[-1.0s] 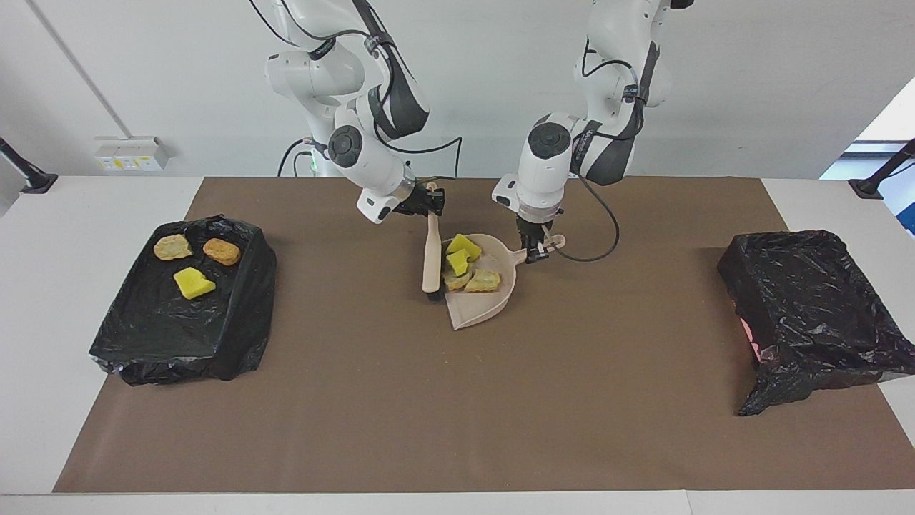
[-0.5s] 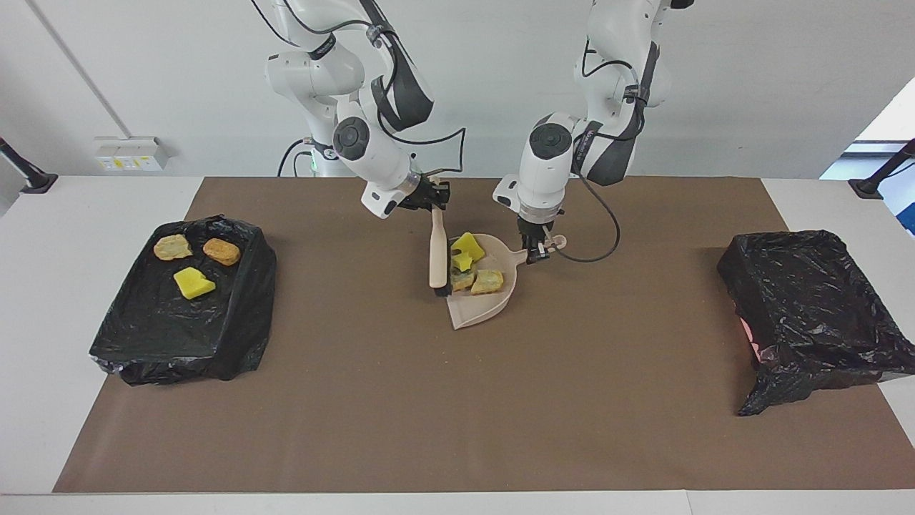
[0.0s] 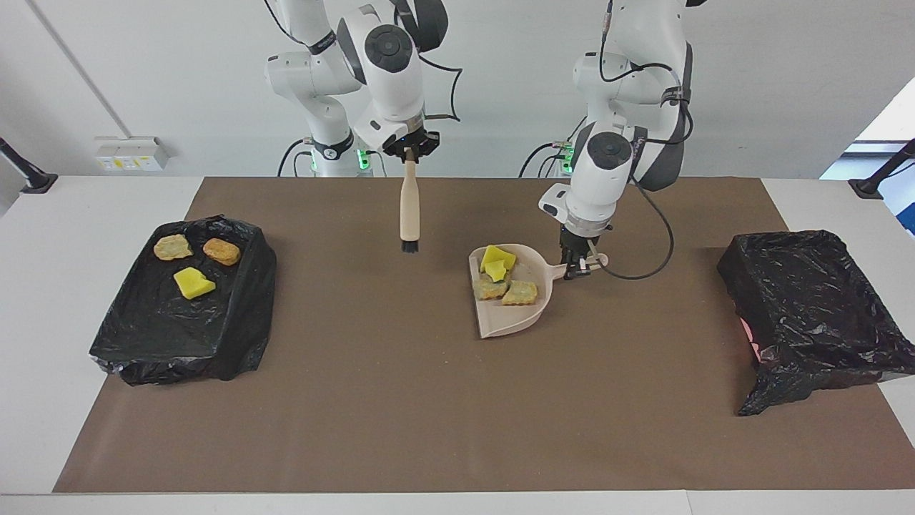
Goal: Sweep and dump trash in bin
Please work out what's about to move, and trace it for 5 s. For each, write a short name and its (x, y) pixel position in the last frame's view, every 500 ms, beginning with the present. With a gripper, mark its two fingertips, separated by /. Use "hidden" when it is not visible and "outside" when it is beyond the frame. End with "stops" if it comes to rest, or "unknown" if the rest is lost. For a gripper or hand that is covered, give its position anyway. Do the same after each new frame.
beige hand brush: (409, 205) (446, 199) (435, 200) stops
beige dustpan: (516, 288) (622, 286) (707, 287) (782, 285) (816, 282) (843, 280) (870, 275) (893, 264) (880, 271) (852, 286) (762, 313)
yellow and green sponge piece: (497, 257) (589, 256) (666, 255) (732, 255) (765, 253) (784, 262) (797, 271) (788, 273) stops
yellow sponge piece: (495, 269) (601, 267) (689, 267) (763, 265) (796, 261) (809, 262) (816, 257) (823, 263) stops
pale bread piece: (490, 288) (596, 288) (682, 289) (758, 287) (791, 284) (807, 288) (818, 288) stops
golden bread piece: (520, 293) (629, 292) (716, 292) (792, 289) (826, 285) (846, 289) (861, 290) (840, 309) (829, 316) stops
robot's left gripper: (586, 269)/(591, 279) (679, 262)/(685, 274) (765, 262)/(774, 274) (834, 249)/(847, 260) (875, 249)/(888, 260) outside outside outside outside (890, 264)/(900, 278) (761, 287)/(772, 299)
robot's right gripper: (419, 153)/(429, 153) (444, 167)/(454, 168) (432, 170)/(441, 171) (433, 169)/(442, 169) (434, 177)/(443, 177) (433, 176)/(451, 174) (430, 178)/(463, 175) (395, 211)/(433, 211) (371, 224)/(414, 226) (324, 204)/(371, 208) (234, 178)/(285, 183)

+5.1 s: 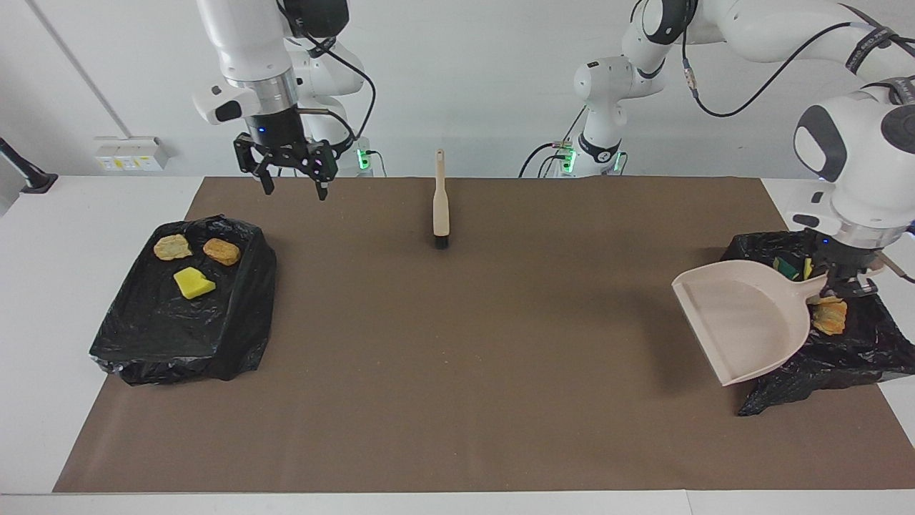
beige dustpan: (751, 316) (651, 339) (506, 348) (462, 349) (440, 351) stops
robot's left gripper: (747, 288)/(759, 300) (611, 293)/(624, 302) (511, 287)/(525, 292) (467, 298)/(480, 301) (445, 296)/(458, 299) (444, 301)/(465, 303) (453, 307)/(495, 307) (554, 289)/(602, 292) (647, 214)/(701, 218) (675, 184)/(728, 189) (701, 180)/(754, 185)
robot's right gripper: (224, 173)/(275, 178) (207, 165)/(257, 170) (201, 151)/(253, 154) stops

